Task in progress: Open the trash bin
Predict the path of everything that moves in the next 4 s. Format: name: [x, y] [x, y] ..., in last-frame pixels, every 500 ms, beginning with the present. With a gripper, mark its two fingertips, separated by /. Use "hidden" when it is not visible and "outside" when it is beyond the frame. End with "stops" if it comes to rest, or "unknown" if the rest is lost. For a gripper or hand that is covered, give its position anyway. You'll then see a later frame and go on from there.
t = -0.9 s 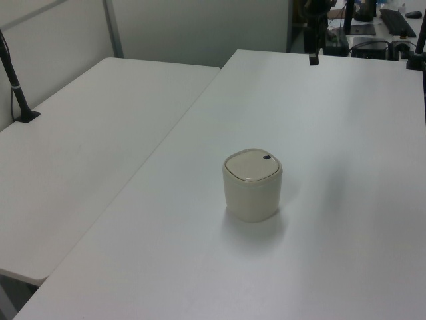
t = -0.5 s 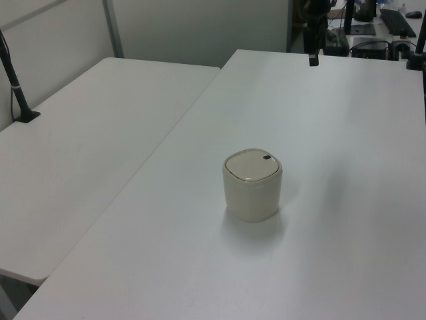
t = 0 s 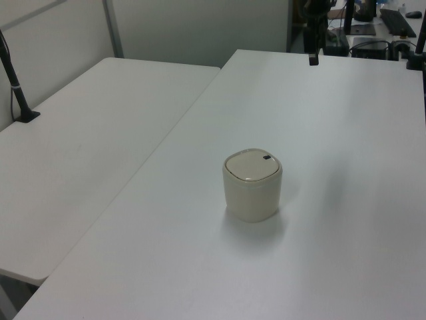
gripper: [321, 49]/[314, 65] [320, 49]/[313, 65] [318, 58]/[313, 69] [304, 80]/[304, 80] [277, 127]/[277, 127] [265, 160]/[265, 160] [262, 158]/[262, 158] [289, 92]/[289, 92] [326, 43]/[328, 50]

